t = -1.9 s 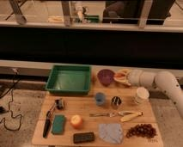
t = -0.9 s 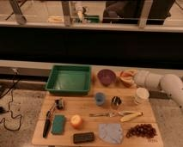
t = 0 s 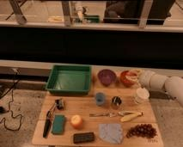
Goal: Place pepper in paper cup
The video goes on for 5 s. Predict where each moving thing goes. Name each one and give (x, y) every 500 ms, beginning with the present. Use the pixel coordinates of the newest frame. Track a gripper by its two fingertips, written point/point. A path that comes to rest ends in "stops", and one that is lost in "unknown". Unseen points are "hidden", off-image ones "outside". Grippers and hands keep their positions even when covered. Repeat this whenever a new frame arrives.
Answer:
red chili pepper: (131, 75) (131, 75) (133, 75) (137, 76) (138, 77) (138, 77) (140, 81) (139, 84) (138, 87) (140, 86) (141, 86)
robot's right gripper: (128, 73)/(130, 71) (128, 73)/(130, 71) (131, 73)/(132, 70) (135, 73)/(136, 71) (135, 75)/(136, 72) (135, 75)/(136, 72) (136, 78)/(137, 76) (131, 79)/(133, 77) (131, 79)/(132, 77) (133, 78)/(134, 76) (134, 78)/(136, 76)

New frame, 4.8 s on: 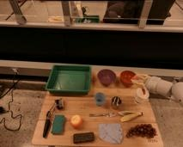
red chili pepper: (141, 86) (141, 87) (141, 88) (141, 88) (141, 88) (141, 88) (141, 88) (143, 87) (144, 86) stops
robot's right gripper: (134, 78)/(136, 75) (135, 79)/(136, 77) (135, 80)/(136, 78) (135, 80)/(136, 78) (135, 80)/(136, 78) (135, 80)/(136, 78) (135, 80)/(136, 78) (135, 79)/(137, 77) (138, 77)/(140, 76) stops

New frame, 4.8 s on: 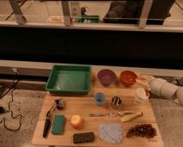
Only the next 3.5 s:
red chili pepper: (145, 87) (144, 87) (144, 87) (144, 87) (144, 87) (144, 87) (144, 87) (141, 92)
robot's right gripper: (139, 78)/(141, 76) (139, 78)/(141, 76) (138, 78)/(140, 76) (138, 78)/(140, 76) (138, 78)/(140, 76) (138, 79)/(140, 76) (135, 82)/(144, 72) (134, 83)/(144, 72)

